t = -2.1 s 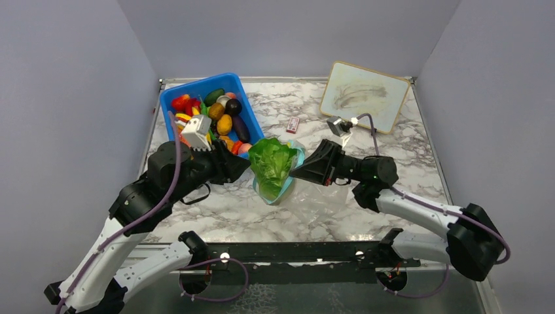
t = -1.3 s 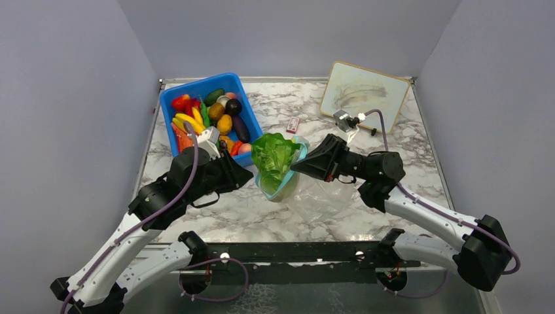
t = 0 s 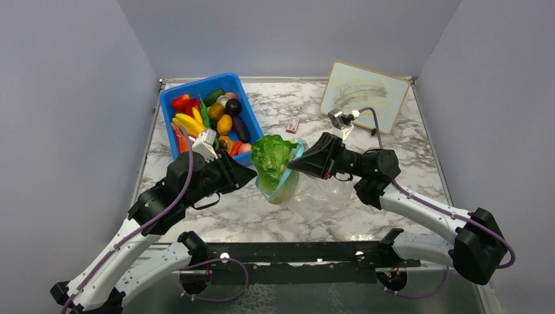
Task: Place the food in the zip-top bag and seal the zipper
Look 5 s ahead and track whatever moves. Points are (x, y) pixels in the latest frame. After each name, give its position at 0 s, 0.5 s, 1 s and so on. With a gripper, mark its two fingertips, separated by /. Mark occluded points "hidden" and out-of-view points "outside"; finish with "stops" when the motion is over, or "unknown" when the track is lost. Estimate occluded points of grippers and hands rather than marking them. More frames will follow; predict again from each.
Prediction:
green lettuce head: (275, 166) (279, 172) (282, 176) (287, 164) (288, 157) (287, 153) (288, 145) (289, 145) (288, 151) (291, 160) (295, 162)
clear zip-top bag with blue zipper: (303, 180) (306, 183) (305, 183) (289, 171) (283, 163) (283, 158) (289, 153) (291, 155) (289, 158) (291, 162) (295, 160)
robot's left gripper: (252, 174)/(257, 173) (262, 181)/(266, 180) (273, 186)/(273, 186) (269, 167)/(269, 167) (271, 151)/(271, 151) (267, 145)/(267, 145) (261, 146)/(261, 146) (269, 144)/(269, 144) (271, 150)/(271, 150) (265, 148)/(265, 148) (282, 144)/(283, 145)
robot's right gripper: (288, 164)/(288, 163) (287, 165)/(286, 164) (285, 166)/(285, 166) (286, 164)/(286, 164) (290, 159)/(290, 158) (293, 151)/(293, 150) (307, 137)/(307, 137) (300, 147)/(301, 147) (303, 149)/(304, 149) (306, 136)/(307, 135) (295, 149)/(296, 149)

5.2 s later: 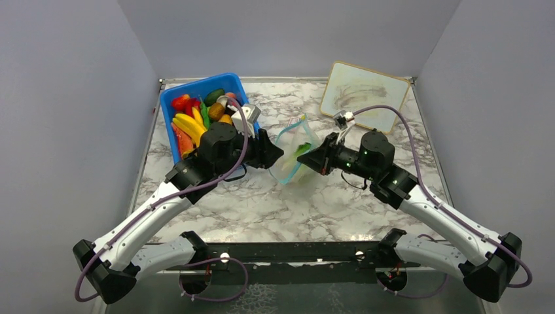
green lettuce head: (297, 162) (321, 196) (311, 194) (306, 185) (304, 171) (306, 162) (324, 177) (335, 187) (325, 181) (327, 186) (326, 186)
clear zip-top bag with blue zipper: (297, 160) (307, 182) (300, 180) (299, 175) (303, 168) (308, 162) (316, 168) (323, 171) (317, 170) stops
robot's left gripper: (273, 148)/(283, 151) (269, 156)/(289, 163) (272, 153)/(287, 159) (276, 149)/(276, 149) (280, 134)/(280, 134) (293, 138)/(293, 138) (298, 136)/(298, 136) (282, 134)/(296, 137) (257, 128)/(283, 134) (224, 118)/(247, 119) (208, 115)/(231, 117)
robot's right gripper: (298, 158)/(298, 157) (299, 167)/(299, 166) (296, 172)/(297, 171) (305, 161)/(305, 161) (337, 156)/(338, 156) (331, 154)/(332, 154) (327, 160)/(328, 160) (328, 157)/(329, 157) (330, 160)/(331, 160) (330, 161)/(331, 161) (325, 161)/(326, 160)

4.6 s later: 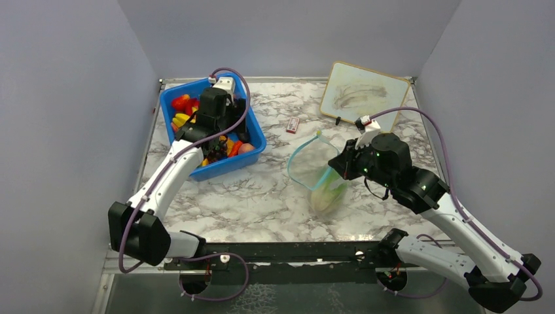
green lettuce head: (329, 189) (325, 184) (323, 182) (323, 182) (324, 184) (323, 183) (324, 186) (322, 186) (319, 185) stops
clear zip-top bag with blue zipper: (319, 173) (314, 172) (312, 171) (313, 171) (315, 172) (313, 172) (314, 173) (310, 173) (308, 172) stops
brown oval fruit: hidden hidden hidden hidden hidden hidden hidden hidden hidden (262, 146) (274, 159)
robot's left gripper: (219, 118)/(242, 120) (206, 107)/(229, 109) (206, 107)/(226, 111) (206, 109)/(224, 113) (210, 109)/(222, 112) (208, 111)/(223, 114) (209, 110)/(222, 112) (216, 102)/(229, 102) (241, 117)/(252, 117) (262, 145)/(270, 146) (282, 155)/(289, 159)
robot's right gripper: (329, 161)/(330, 161) (324, 160)/(325, 160) (324, 161)/(325, 160) (325, 160)/(326, 160) (327, 162)/(328, 162) (326, 163)/(327, 162) (326, 163)/(327, 163) (322, 162)/(323, 162) (319, 161)/(320, 161) (315, 160)/(316, 159) (312, 161)/(313, 161)

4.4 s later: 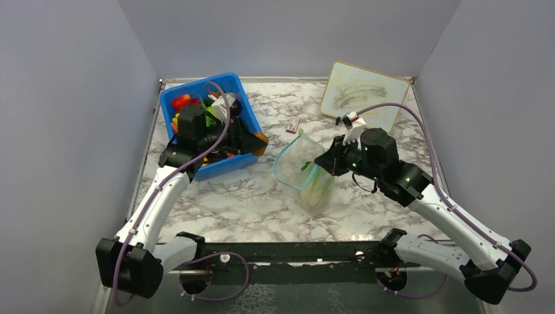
brown oval fruit: (259, 144) (271, 157) (283, 169) (293, 180) stops
robot's left gripper: (258, 141)/(265, 142) (281, 153)/(288, 157) (288, 162)/(297, 165) (285, 162)/(298, 166) (275, 144)/(290, 149) (241, 125)/(258, 128) (219, 106)/(233, 106) (217, 121)/(230, 120) stops

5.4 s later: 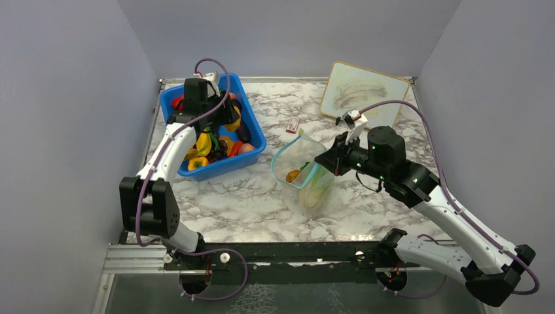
yellow-orange mango: (232, 119) (252, 135) (273, 151) (291, 162) (297, 167) stops
robot's left gripper: (226, 118)/(238, 116) (262, 139)/(271, 141) (272, 150)/(280, 153) (288, 163)/(296, 165) (295, 161)/(305, 164) (291, 155)/(305, 160) (278, 136)/(294, 143) (247, 115)/(270, 120) (227, 114)/(244, 112) (227, 109)/(242, 106) (225, 106)/(240, 103)

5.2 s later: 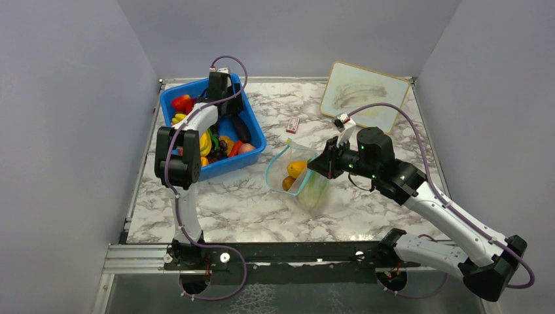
green lettuce head: (313, 185) (313, 185) (313, 186) (313, 186) (312, 186) (311, 185) (306, 187) (302, 192) stops
dark purple round fruit: (233, 107) (233, 107) (232, 108) (237, 111) (258, 128) (277, 154) (288, 160) (297, 162) (308, 179) stops
robot's left gripper: (225, 108)/(240, 106) (226, 109)/(239, 107) (225, 108)/(238, 106) (230, 112)/(242, 111) (251, 128)/(262, 130) (276, 151)/(283, 156) (282, 160)/(289, 164) (294, 163)/(300, 167) (293, 162)/(302, 166) (286, 152)/(298, 157) (264, 133)/(280, 137)
robot's right gripper: (308, 164)/(309, 164) (308, 165)/(309, 164) (308, 165)/(309, 165) (307, 166)/(308, 166) (310, 162)/(311, 162) (306, 158)/(307, 158) (299, 161)/(299, 161) (297, 163)/(297, 163) (299, 164)/(299, 163) (301, 163)/(302, 163) (305, 163)/(306, 163)

